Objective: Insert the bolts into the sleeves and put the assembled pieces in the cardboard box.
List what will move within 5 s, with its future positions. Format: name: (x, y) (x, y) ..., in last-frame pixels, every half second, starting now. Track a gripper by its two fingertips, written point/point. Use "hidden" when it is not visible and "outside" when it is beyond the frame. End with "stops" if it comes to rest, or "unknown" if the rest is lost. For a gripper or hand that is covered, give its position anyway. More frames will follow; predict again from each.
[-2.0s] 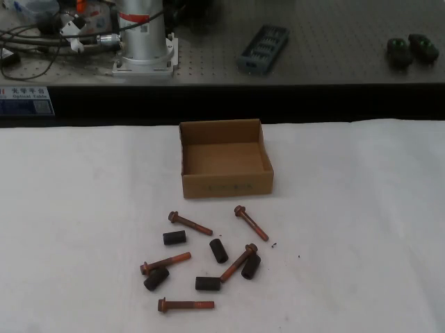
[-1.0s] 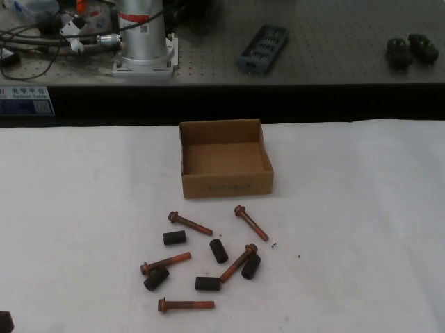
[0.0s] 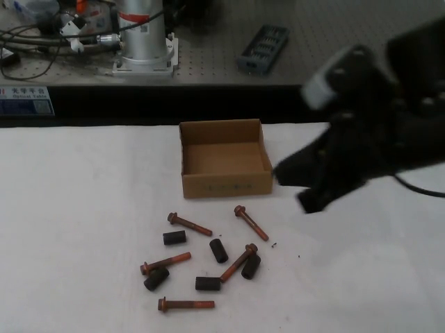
rusty flange bolt: (186, 305) (186, 305) (186, 305) (186, 304) (185, 303) (185, 303) (183, 290) (193, 229) (283, 177) (398, 187) (444, 210)
robot's left gripper: outside outside outside outside outside outside outside outside (64, 175)/(65, 175) (166, 196)/(166, 196) (210, 176)/(211, 177)
robot's right gripper: (272, 176)/(273, 174) (200, 210)/(202, 206) (175, 271)/(181, 252) (173, 307)/(178, 287) (169, 310)/(173, 296) (172, 306)/(176, 294) (171, 300)/(173, 296) (179, 193)/(183, 190) (280, 155)/(284, 152) (407, 180)/(413, 178) outside

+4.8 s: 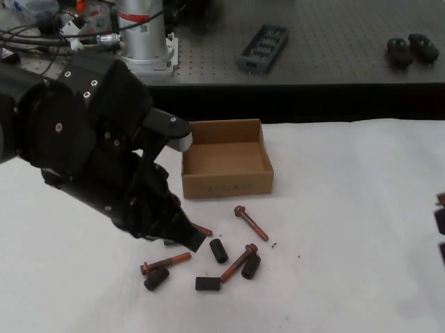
rusty flange bolt: (444, 210) hidden hidden hidden hidden hidden hidden (408, 152) (331, 130) (299, 149) (290, 160)
black cylindrical sleeve: (156, 279) (156, 279) (156, 279) (156, 279) (156, 279) (157, 280) (180, 230) (207, 199) (245, 238) (260, 242) (263, 239)
robot's left gripper: (202, 191)/(203, 192) (185, 177)/(196, 185) (183, 207)/(192, 214) (182, 228)/(199, 239) (185, 232)/(199, 242) (186, 244)/(197, 251) (189, 229)/(199, 234) (220, 137)/(231, 142) (252, 178)/(262, 192) (267, 192)/(276, 211) (272, 203)/(280, 223)
robot's right gripper: outside outside outside outside outside outside outside (428, 133)/(432, 132) (320, 106)/(322, 104) (297, 126)/(298, 123) (269, 156)/(270, 152)

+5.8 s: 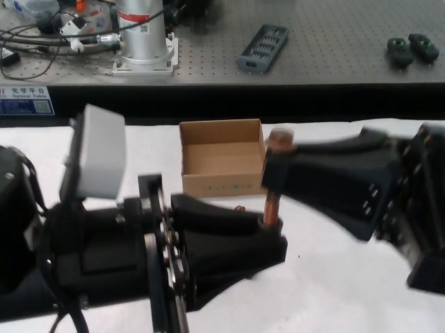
rusty flange bolt: (275, 179) (274, 189) (259, 225) (210, 182) (245, 121) (243, 99) (218, 114) (205, 144) (212, 158) (225, 165) (238, 167)
black cylindrical sleeve: (268, 235) (268, 238) (261, 218) (211, 172) (247, 110) (244, 91) (218, 108) (205, 139) (212, 152) (225, 157) (240, 160)
robot's left gripper: (271, 184)/(279, 205) (271, 185)/(279, 206) (266, 166)/(275, 186) (212, 110)/(225, 117) (261, 71)/(272, 73) (269, 39)/(280, 39) (234, 76)/(243, 75) (221, 111)/(230, 110) (220, 123)/(229, 122) (220, 119)/(232, 118) (225, 58)/(234, 56)
robot's right gripper: (267, 160)/(267, 156) (263, 177)/(264, 174) (266, 191)/(270, 173) (342, 150)/(343, 149) (431, 237)/(434, 236) outside outside outside outside outside outside

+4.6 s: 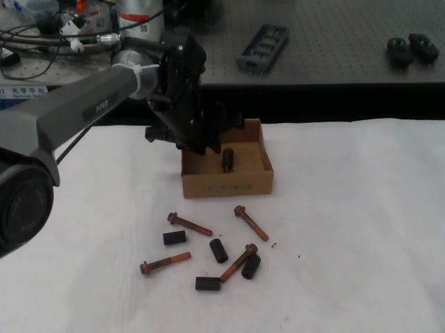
rusty flange bolt: (227, 166) (240, 167) (248, 168) (250, 169) (250, 169) (250, 169) hidden hidden hidden hidden (250, 169)
black cylindrical sleeve: (228, 158) (242, 160) (251, 162) (254, 163) (254, 163) (254, 163) hidden hidden hidden hidden (254, 163)
robot's left gripper: (223, 117)/(235, 116) (216, 49)/(224, 48) (179, 42)/(186, 41) (144, 95)/(151, 95) (44, 169)/(52, 168) outside/(3, 242) outside outside outside (9, 309)/(17, 310) (32, 275)/(39, 277)
robot's right gripper: outside (444, 245)/outside (351, 168)/(353, 166) (279, 174)/(287, 165) (200, 199)/(206, 187) (178, 248)/(182, 236) (162, 275)/(164, 257) (149, 268)/(151, 250) (153, 269)/(154, 262) (149, 232)/(153, 226) (173, 161)/(181, 153)

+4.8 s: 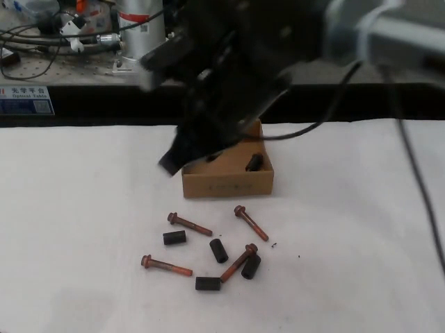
rusty flange bolt: (166, 266) (166, 266) (167, 257) (167, 248) (168, 239) (291, 178) (444, 128) hidden hidden hidden hidden
robot's left gripper: (35, 292)/(42, 294) (13, 274)/(22, 276) (3, 288)/(11, 289) (3, 289)/(11, 290) (22, 289)/(30, 291) (111, 216)/(117, 219) (229, 206)/(237, 225) (240, 232)/(244, 251) (241, 243)/(244, 262) (241, 252)/(243, 263) (254, 232)/(260, 241)
robot's right gripper: (180, 153)/(186, 148) (150, 241)/(162, 227) (150, 260)/(161, 247) (157, 264)/(162, 257) (156, 240)/(159, 237) (288, 165)/(292, 163) outside outside outside outside outside

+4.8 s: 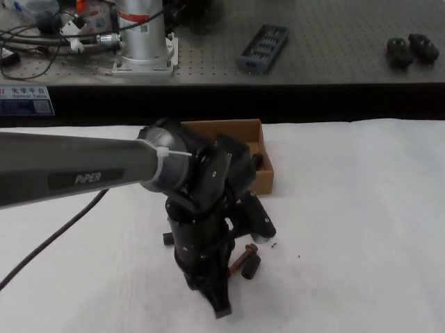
rusty flange bolt: hidden hidden (442, 106) (355, 122) (315, 146) (312, 137) (323, 122) (320, 120) (321, 112) (315, 123) (308, 131)
black cylindrical sleeve: hidden (259, 196) (279, 175) (298, 227) (306, 203) (309, 198) (306, 192) (309, 192) (304, 194) (300, 187) (300, 186)
robot's left gripper: (241, 249)/(245, 259) (280, 177)/(290, 185) (301, 104)/(316, 117) (316, 170)/(328, 189) (319, 142)/(332, 162) (319, 138)/(333, 158) (317, 133)/(331, 153) (317, 129)/(331, 150) (316, 136)/(330, 156) (306, 121)/(321, 140) (311, 125)/(325, 145)
robot's right gripper: outside outside outside (342, 104)/(341, 101) (301, 133)/(300, 130) (309, 110)/(309, 106) (325, 93)/(325, 90) (315, 99)/(316, 95) (321, 80)/(321, 77) (309, 104)/(309, 100) (308, 103)/(308, 99)

